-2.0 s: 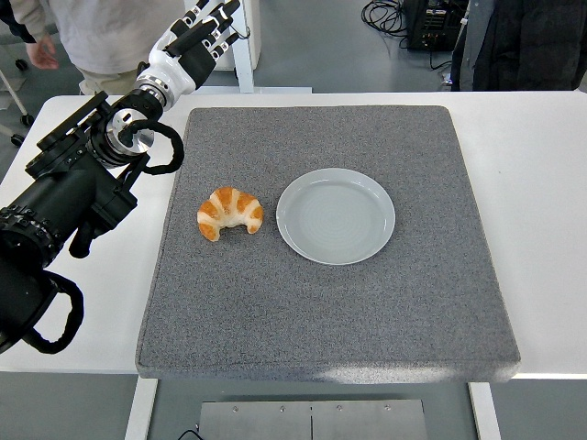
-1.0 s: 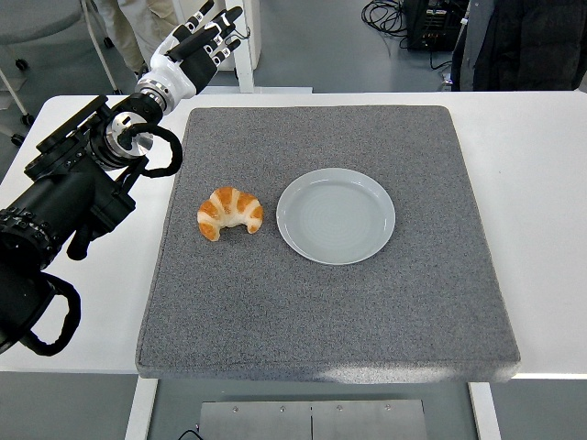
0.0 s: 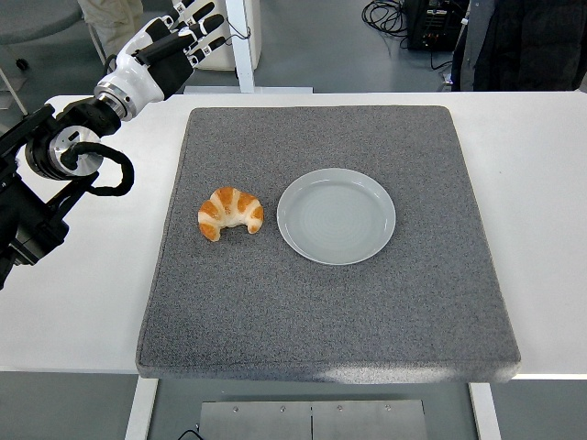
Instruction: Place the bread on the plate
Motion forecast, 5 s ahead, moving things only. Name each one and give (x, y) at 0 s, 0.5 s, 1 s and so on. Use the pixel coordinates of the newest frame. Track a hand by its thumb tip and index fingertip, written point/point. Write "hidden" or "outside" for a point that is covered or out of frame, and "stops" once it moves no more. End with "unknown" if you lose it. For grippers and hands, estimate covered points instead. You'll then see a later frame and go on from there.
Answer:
croissant bread: (230, 212) (230, 212) (230, 212) (230, 212) (230, 212) (230, 212) (230, 212) (230, 212) (232, 208) (235, 208) (222, 152)
white and black robot hand: (222, 18)/(194, 0) (219, 49)/(187, 0) (205, 135)/(202, 45) (196, 178)/(213, 87) (201, 217)/(226, 131) (219, 234)/(242, 153) (236, 239)/(257, 159) (239, 234)/(258, 158) (241, 223)/(258, 175) (245, 219)/(261, 189) (232, 163)/(250, 136)

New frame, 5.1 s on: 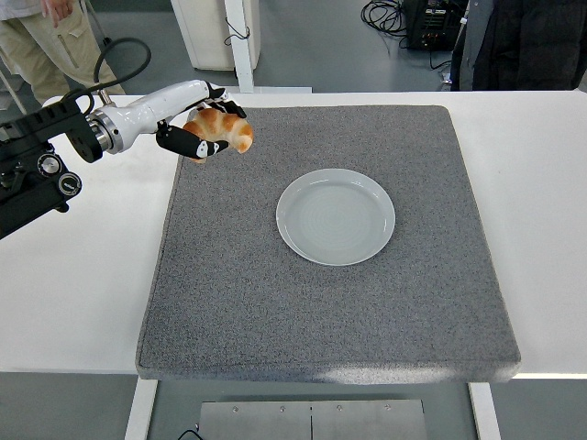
croissant bread: (217, 132) (226, 78) (274, 59) (343, 96) (384, 144) (359, 183) (340, 205) (333, 213) stops
white and black robot hand: (227, 144)/(246, 116) (236, 92)/(258, 65) (283, 77)/(310, 49) (352, 115)/(382, 91) (392, 161)/(423, 143) (363, 197)/(392, 182) (346, 218)/(372, 203) (340, 225)/(364, 211) (335, 228)/(367, 203) (326, 221)/(384, 150) (323, 147)/(364, 62)

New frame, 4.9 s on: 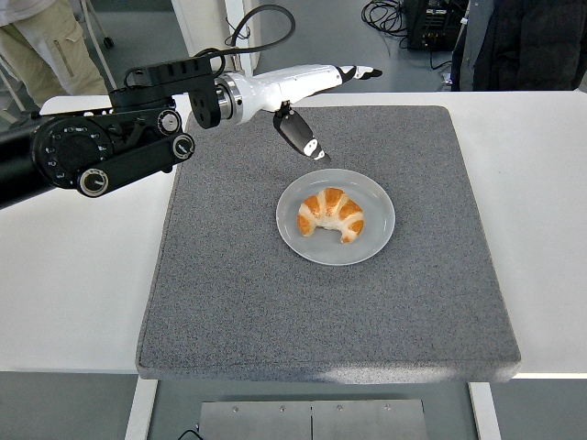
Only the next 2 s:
white and black robot hand: (329, 160)/(382, 72) (299, 97)/(298, 23) (266, 63)/(239, 1) (245, 47)/(209, 1) (242, 44)/(203, 14)

